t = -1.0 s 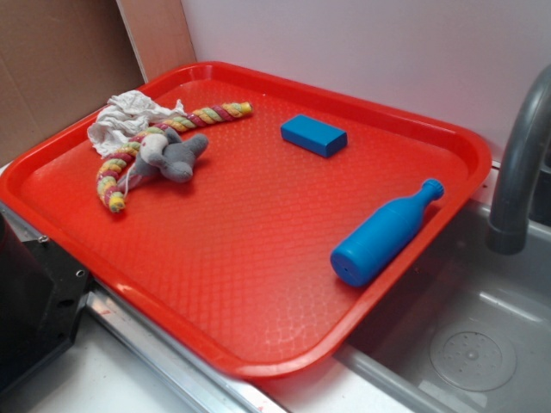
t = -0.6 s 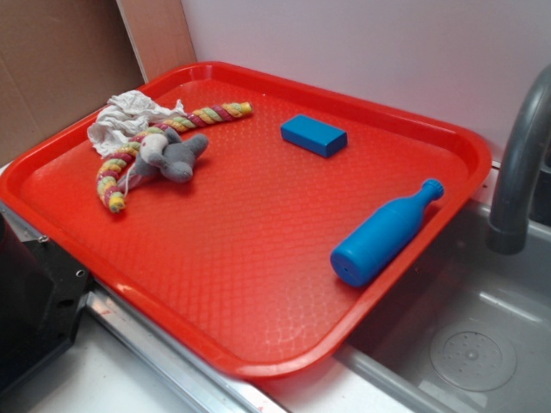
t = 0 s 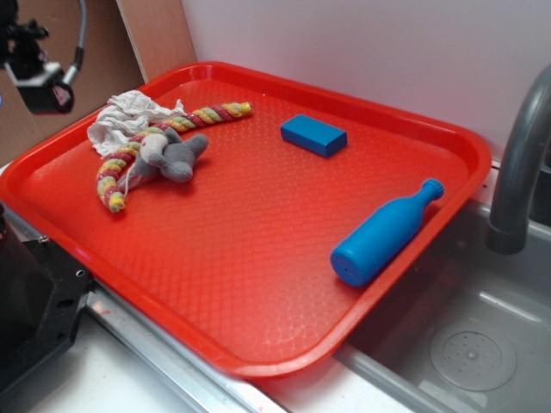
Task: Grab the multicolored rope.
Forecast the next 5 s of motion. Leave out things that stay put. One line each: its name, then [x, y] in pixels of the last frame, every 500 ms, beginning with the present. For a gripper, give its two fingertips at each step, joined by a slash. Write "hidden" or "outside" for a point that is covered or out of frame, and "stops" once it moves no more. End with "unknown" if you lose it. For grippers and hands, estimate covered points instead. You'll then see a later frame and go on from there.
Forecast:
multicolored twisted rope: [155, 136] [155, 136] [155, 136] [155, 136] [155, 136] [155, 136] [155, 136] [158, 136] [158, 136] [156, 137] [122, 123]
crumpled white cloth: [129, 120] [129, 120] [129, 120] [129, 120] [129, 120] [129, 120] [129, 120] [129, 120] [129, 120] [130, 120] [100, 127]
gray plush animal: [167, 157] [167, 157] [167, 157] [167, 157] [167, 157] [167, 157] [167, 157] [172, 158] [176, 157] [187, 149] [183, 151]
robot's right gripper: [2, 106]/[62, 107] [25, 184]/[81, 187] outside/[47, 216] outside outside/[20, 193] [31, 153]/[80, 174] [56, 167]/[109, 171] [74, 177]/[127, 178] [91, 172]/[144, 177] [104, 173]/[145, 176] [62, 185]/[86, 187]

